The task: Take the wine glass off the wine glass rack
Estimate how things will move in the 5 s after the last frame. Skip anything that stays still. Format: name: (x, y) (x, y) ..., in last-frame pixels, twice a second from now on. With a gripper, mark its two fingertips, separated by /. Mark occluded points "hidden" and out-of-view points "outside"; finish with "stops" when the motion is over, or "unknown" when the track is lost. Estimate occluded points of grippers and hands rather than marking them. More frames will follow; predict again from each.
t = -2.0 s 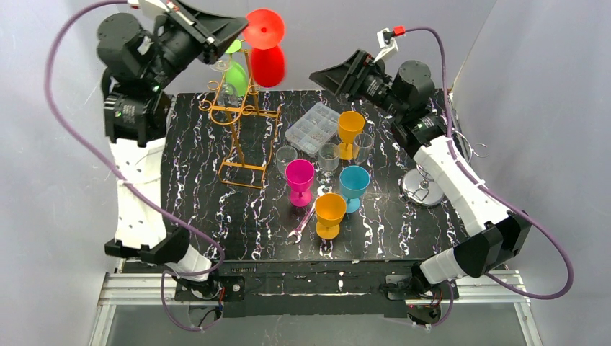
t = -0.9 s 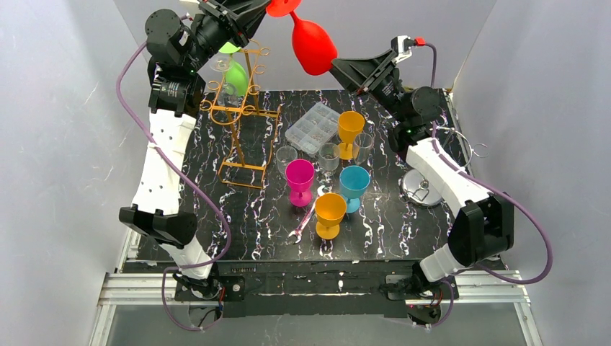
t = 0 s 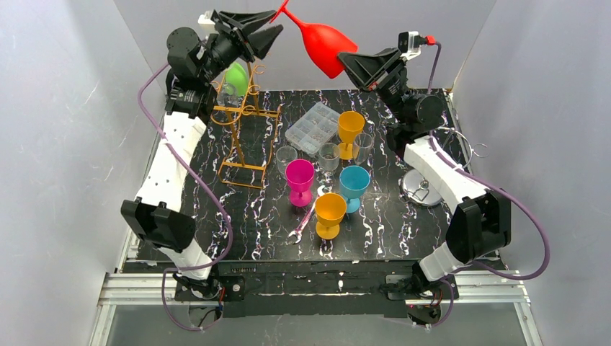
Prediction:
red wine glass: (321, 43) (326, 49) (299, 121) (288, 164) (282, 198) (281, 203) (283, 207) stops
robot's left gripper: (280, 24)/(275, 14) (259, 68)/(261, 44) (217, 93)/(240, 80) (201, 106)/(230, 96) (176, 112)/(209, 101) (146, 117)/(183, 105) (154, 117)/(191, 105) (157, 118)/(193, 107) (164, 117)/(200, 106) (179, 81)/(212, 70) (182, 62)/(196, 50)
robot's right gripper: (340, 52)/(340, 52) (343, 56)/(343, 56) (302, 124)/(302, 124) (284, 186)/(284, 186) (274, 207)/(274, 207) (275, 212)/(275, 212) (275, 214)/(275, 214) (274, 218)/(277, 215) (262, 218)/(278, 204) (269, 198)/(295, 179) (300, 162)/(328, 153)

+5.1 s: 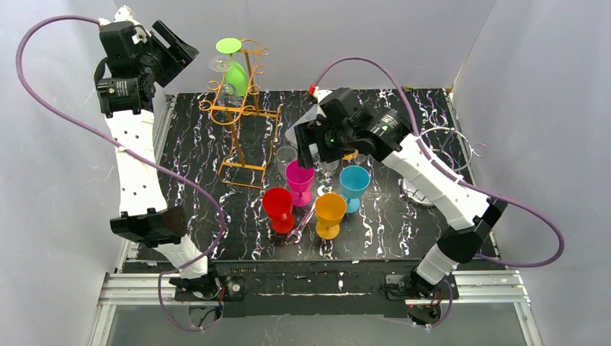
clear wine glass: (225, 84) (225, 84) (225, 84) (226, 85) (226, 85) (226, 85) (222, 84) (217, 82) (211, 79) (197, 72) (188, 60)
robot's left gripper: (180, 63)/(196, 51) (199, 63)/(206, 54) (209, 66)/(213, 60) (213, 60)/(214, 57) (214, 62)/(216, 59) (214, 62)/(214, 62) (212, 59)/(212, 59) (208, 54)/(208, 54) (198, 52)/(198, 52) (182, 39)/(182, 39) (170, 27)/(170, 27)
robot's right gripper: (299, 163)/(327, 154) (308, 144)/(334, 138) (309, 141)/(335, 136) (309, 140)/(335, 135) (309, 140)/(335, 136) (309, 140)/(334, 136) (308, 140)/(334, 136) (307, 140)/(333, 137) (307, 140)/(332, 136) (300, 130)/(324, 127) (289, 106)/(310, 104)

